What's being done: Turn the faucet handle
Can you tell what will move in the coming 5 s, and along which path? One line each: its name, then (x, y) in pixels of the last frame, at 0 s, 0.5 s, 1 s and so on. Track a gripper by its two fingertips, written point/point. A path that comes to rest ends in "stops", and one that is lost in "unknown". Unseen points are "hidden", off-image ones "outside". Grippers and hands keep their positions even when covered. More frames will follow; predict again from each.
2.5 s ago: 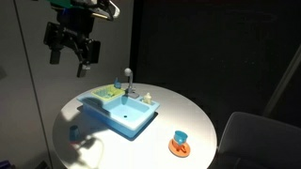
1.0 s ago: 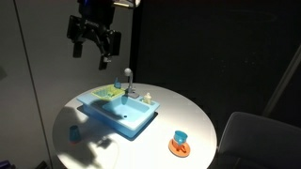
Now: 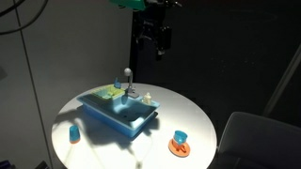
gripper: (157, 61)/(141, 52) (160, 63)/(147, 54) (166, 65)/(153, 57) (167, 67)/(155, 59) (160, 70)/(149, 64) (156, 80)/(146, 72) (149, 82)/(142, 74) (147, 82)/(141, 75) (144, 84)/(138, 76) (140, 84)/(135, 75) (141, 86)/(138, 77)

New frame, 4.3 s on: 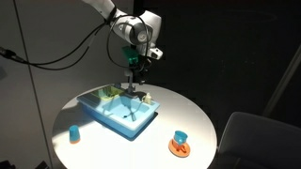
gripper: (141, 84)/(135, 76) (141, 84)/(137, 75) (142, 91)/(139, 82) (142, 94)/(139, 84) (141, 93)/(137, 83) (138, 92)/(135, 83) (137, 92)/(134, 82) (138, 92)/(135, 83) (138, 93)/(136, 84) (137, 93)/(136, 88) (136, 90)/(136, 89)

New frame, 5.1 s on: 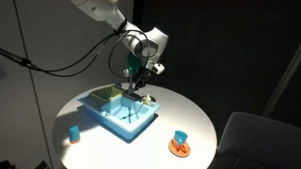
gripper: (136, 90)/(136, 89) (136, 90)/(136, 89) (137, 89)/(137, 89) (137, 89)/(137, 88) (136, 89)/(136, 88) (136, 95)/(134, 89) (135, 98)/(132, 88) (135, 95)/(131, 85) (136, 87)/(132, 77) (142, 79)/(137, 70) (143, 73)/(135, 65)

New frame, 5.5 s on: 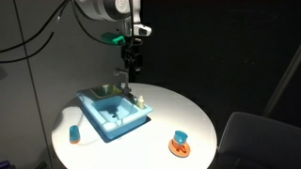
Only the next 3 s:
gripper: (136, 75)/(127, 69) (129, 77)/(119, 73) (118, 79)/(106, 76) (113, 72)/(99, 68) (111, 64)/(98, 60) (107, 62)/(95, 58) (107, 63)/(95, 58)

